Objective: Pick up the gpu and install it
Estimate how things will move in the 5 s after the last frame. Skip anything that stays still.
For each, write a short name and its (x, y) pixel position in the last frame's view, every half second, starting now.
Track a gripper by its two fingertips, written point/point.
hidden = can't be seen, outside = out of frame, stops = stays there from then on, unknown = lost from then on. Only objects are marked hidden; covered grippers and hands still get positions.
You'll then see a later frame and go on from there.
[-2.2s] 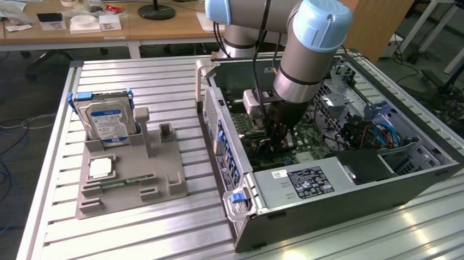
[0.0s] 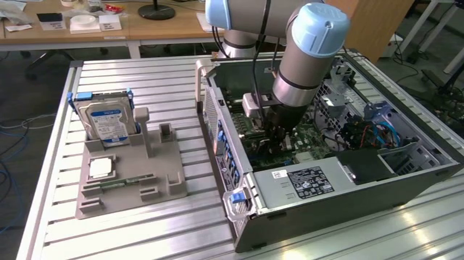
gripper: (265, 149)/(267, 155) (265, 149)/(267, 155) (265, 148)/(267, 155) (265, 145)/(269, 154) (267, 139)/(271, 148) (269, 134)/(273, 143) (270, 131)/(274, 140) (271, 133)/(273, 138) stops

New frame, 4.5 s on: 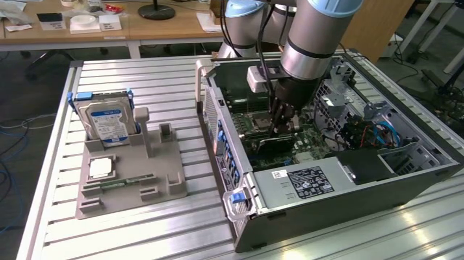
gripper: (272, 135)/(272, 135) (272, 135)/(272, 135) (272, 135)/(272, 135) (267, 136)/(267, 136) (264, 138)/(264, 138) (260, 141)/(260, 141) (253, 144)/(253, 144) stops

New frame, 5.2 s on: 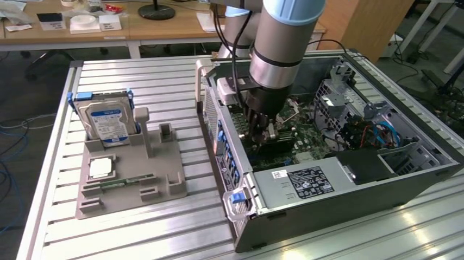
gripper: (251, 144)/(251, 145) (252, 141)/(252, 141) (251, 138)/(251, 138) (245, 141)/(245, 141) (245, 145)/(245, 145) (243, 147)/(243, 147) (241, 147)/(241, 147) (240, 145)/(240, 146) (242, 146)/(242, 147) (246, 145)/(246, 145) (248, 141)/(248, 141)

